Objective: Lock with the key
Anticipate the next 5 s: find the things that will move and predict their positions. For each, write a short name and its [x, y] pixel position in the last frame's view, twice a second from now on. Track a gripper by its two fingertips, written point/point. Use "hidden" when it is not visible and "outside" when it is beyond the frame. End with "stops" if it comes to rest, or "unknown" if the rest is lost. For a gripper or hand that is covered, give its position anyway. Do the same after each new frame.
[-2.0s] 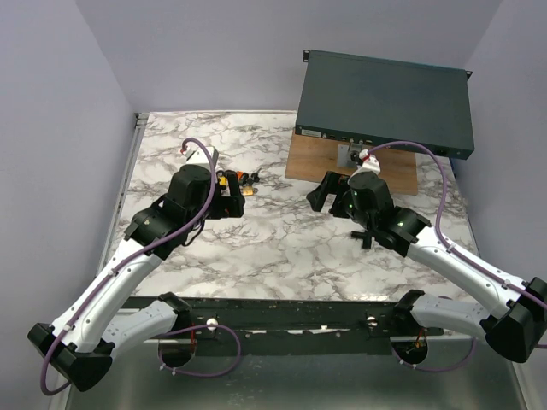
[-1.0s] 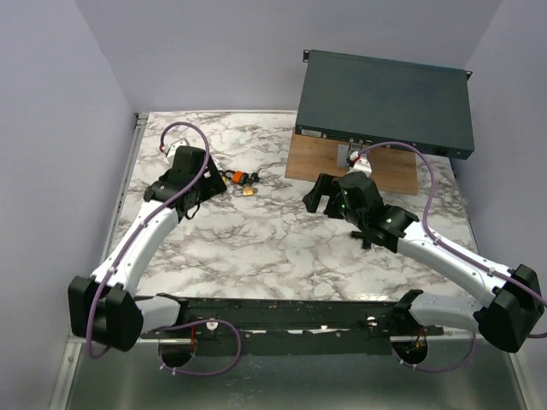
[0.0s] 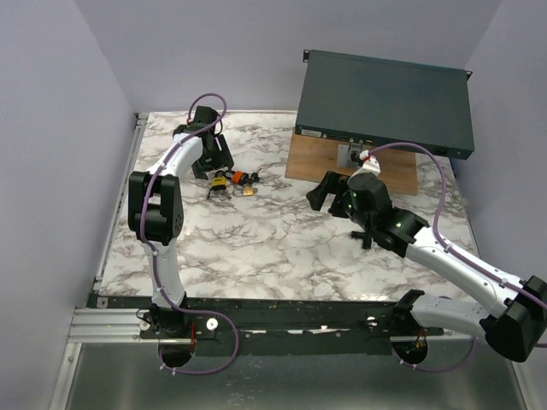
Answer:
yellow padlock: [219, 181] [219, 181] [219, 184] [218, 191] [217, 191] [217, 194] [215, 207] stops
silver keys on ring: [220, 192] [220, 192] [220, 194] [217, 202] [216, 202] [215, 205] hidden hidden hidden hidden hidden
robot's left gripper: [208, 178]/[228, 170] [216, 162]/[234, 146] [221, 175]/[231, 151] [221, 199]/[231, 174] [210, 175]/[225, 151] [217, 184]/[226, 159] [213, 216]/[221, 191] [196, 212]/[214, 190] [213, 217]/[217, 192] [213, 213]/[212, 193] [210, 216]/[210, 198]
robot's right gripper: [309, 194]/[336, 199] [305, 188]/[332, 194] [305, 187]/[333, 192] [306, 198]/[334, 202] [306, 203]/[332, 207] [305, 201]/[332, 205] [303, 208]/[330, 211] [302, 209]/[328, 212] [301, 212]/[327, 214] stops

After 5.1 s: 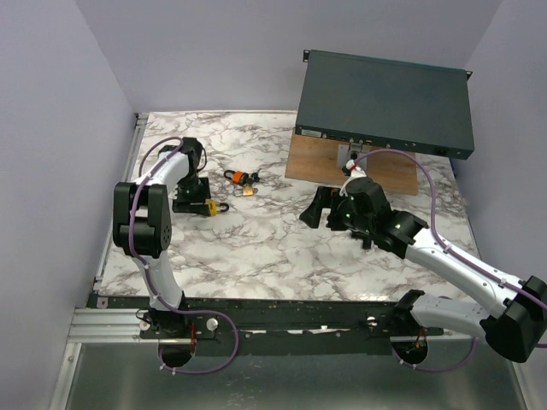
yellow padlock: [215, 208] [215, 214] [215, 215] [213, 220] [215, 220] [215, 220] [216, 220] [215, 221] [215, 220] [215, 220] [221, 224]
silver keys on ring: hidden hidden [201, 216] [212, 232] [222, 230] [224, 229] [228, 227] [231, 226] [229, 224] [229, 224] [235, 229]
robot's left gripper: [208, 215]/[208, 199] [209, 216]/[212, 204] [203, 191]/[210, 176] [204, 223]/[213, 201] [202, 218]/[220, 198] [203, 220]/[225, 207] [215, 227]/[232, 213] [211, 236]/[226, 216] [211, 233]/[222, 210] [214, 229]/[219, 215] [223, 231]/[228, 222]
robot's right gripper: [302, 215]/[327, 217] [297, 219]/[322, 220] [295, 220]/[320, 220] [294, 218]/[319, 218] [296, 220]/[321, 220] [299, 222]/[323, 222] [300, 223]/[324, 223] [301, 226]/[325, 226] [301, 227]/[325, 227] [301, 227]/[325, 227] [297, 223]/[319, 224]

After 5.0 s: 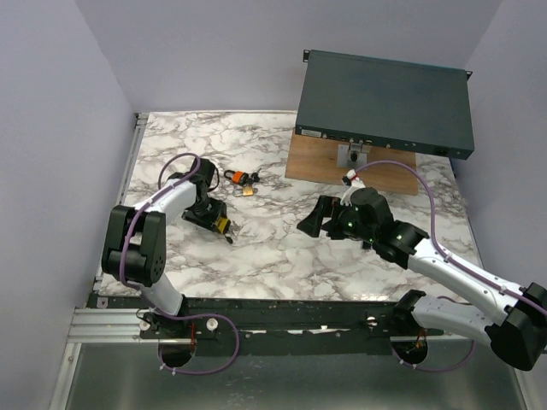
yellow padlock: [220, 224] [241, 225] [254, 218] [261, 218] [268, 217] [275, 217] [286, 225] [296, 233] [286, 237] [280, 231] [280, 229]
silver keys on ring: [234, 229] [254, 231] [266, 225] hidden hidden hidden hidden hidden [309, 248] hidden [303, 240]
robot's left gripper: [220, 229]/[225, 219] [241, 229]/[246, 218] [257, 224]/[262, 213] [266, 222]/[272, 211] [271, 220]/[277, 209] [268, 211]/[283, 190] [253, 186]/[271, 192] [253, 220]/[254, 242] [261, 219]/[261, 232] [262, 222]/[261, 229] [262, 225]/[262, 229]
robot's right gripper: [298, 225]/[321, 226] [280, 220]/[302, 221] [264, 222]/[284, 220] [264, 217]/[279, 215] [267, 211]/[275, 211] [275, 205]/[283, 204] [295, 209]/[300, 205] [297, 235]/[298, 228] [288, 238]/[287, 230] [282, 233]/[282, 224] [281, 232]/[281, 223]

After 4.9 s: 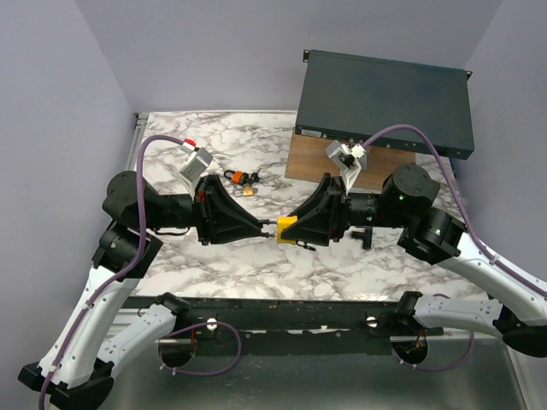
yellow padlock: [280, 230] [278, 227] [267, 223] [263, 217] [262, 215] [262, 213] [262, 213] [262, 213] [261, 212] [264, 211] [264, 216]
silver keys on ring: [303, 240] [301, 237] [289, 221] [287, 214] [286, 211] [286, 209] hidden hidden hidden hidden hidden
robot's left gripper: [262, 225]/[262, 229] [261, 225]/[261, 226] [249, 221]/[249, 222] [243, 215]/[244, 216] [242, 214]/[242, 215] [242, 212]/[242, 213] [243, 212]/[243, 212] [245, 214]/[246, 214] [249, 210]/[249, 211] [252, 213]/[253, 214] [255, 219]/[255, 219]
robot's right gripper: [281, 232]/[281, 223] [279, 229]/[279, 220] [276, 220]/[274, 204] [278, 224]/[273, 196] [268, 220]/[265, 200] [268, 221]/[265, 204] [268, 218]/[266, 208] [268, 221]/[265, 212] [262, 217]/[261, 209] [264, 215]/[265, 208] [264, 220]/[265, 213]

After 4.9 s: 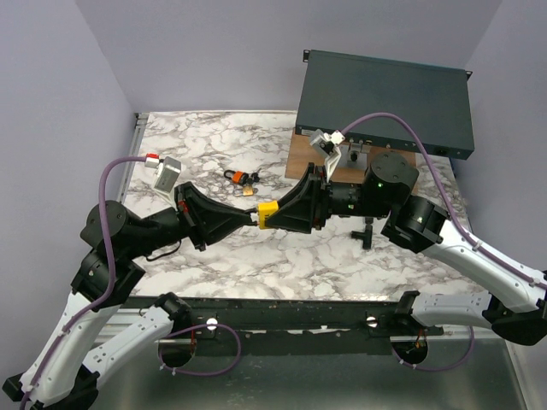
yellow padlock: [263, 215] [265, 217] [266, 216] [261, 213] [265, 224] [243, 228] [239, 231] [237, 232] [234, 232] [224, 229] [226, 218]
silver keys on ring: hidden hidden hidden hidden hidden [262, 228] [260, 230] [258, 231] [260, 231] [272, 231] [277, 224]
robot's left gripper: [254, 217]/[254, 218] [258, 219]/[258, 220] [260, 219]/[260, 219] [251, 213]/[252, 214] [252, 222]/[252, 222] [229, 228]/[229, 229] [227, 230]/[227, 231] [225, 231]/[225, 232] [224, 232]/[224, 233] [222, 230]/[222, 230] [208, 213]/[209, 213]
robot's right gripper: [264, 219]/[265, 212] [263, 220]/[264, 213] [263, 219]/[265, 212] [259, 216]/[261, 209] [266, 229]/[267, 202] [264, 236]/[263, 214] [260, 243]/[257, 223] [257, 239]/[255, 226] [256, 232]/[256, 232] [269, 231]/[269, 231] [281, 216]/[281, 216]

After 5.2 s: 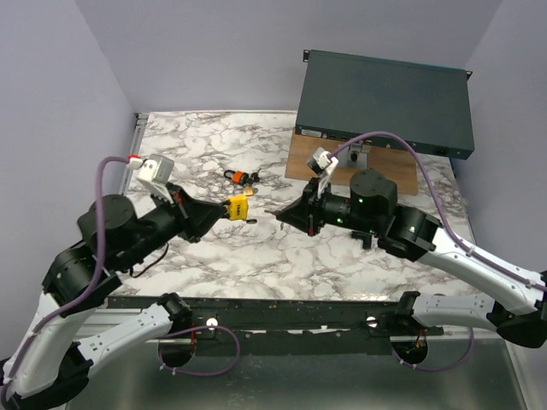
yellow padlock: [234, 208] [217, 213] [193, 221] [182, 227] [180, 231] stops
silver keys on ring: [275, 215] [256, 214] [230, 212] [212, 217] [196, 227] [194, 230] stops
robot's left gripper: [225, 206]/[225, 207] [234, 221]/[235, 221] [183, 222]/[183, 222] [175, 232]/[175, 232] [168, 248]/[171, 232] [159, 240]/[166, 219] [159, 228]/[169, 207] [168, 211]/[183, 193] [175, 208]/[190, 191] [176, 208]/[191, 191] [183, 207]/[197, 191]
robot's right gripper: [278, 212]/[278, 212] [284, 215]/[284, 215] [230, 210]/[230, 210] [193, 214]/[194, 214] [187, 227]/[187, 227] [188, 226]/[188, 226] [186, 227]/[198, 221] [216, 198]/[234, 193] [240, 185]/[255, 182] [241, 190]/[252, 187] [245, 191]/[253, 189]

